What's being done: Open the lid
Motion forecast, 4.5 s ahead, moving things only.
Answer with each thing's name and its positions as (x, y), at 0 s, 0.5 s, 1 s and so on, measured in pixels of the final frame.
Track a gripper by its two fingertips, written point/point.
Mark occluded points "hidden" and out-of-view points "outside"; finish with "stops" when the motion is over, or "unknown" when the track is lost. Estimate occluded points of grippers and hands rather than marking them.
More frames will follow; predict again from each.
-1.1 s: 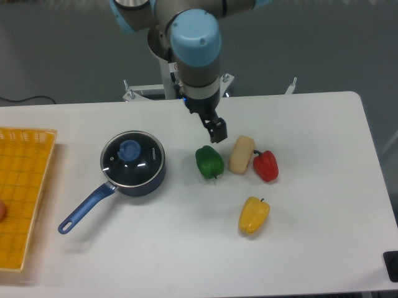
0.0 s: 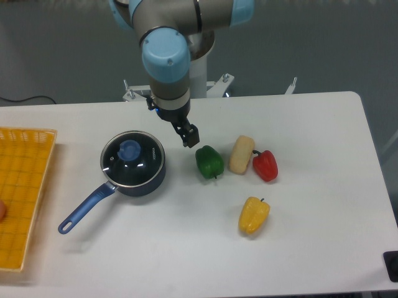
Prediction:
gripper: (188, 143)/(166, 118) (173, 148)/(150, 124) (151, 157)/(124, 138) (153, 151)/(121, 141) (150, 156)/(117, 149) (147, 155)/(115, 148) (144, 156)/(113, 149) (142, 156)/(116, 150) (139, 156)/(119, 151) (137, 156)/(120, 152)

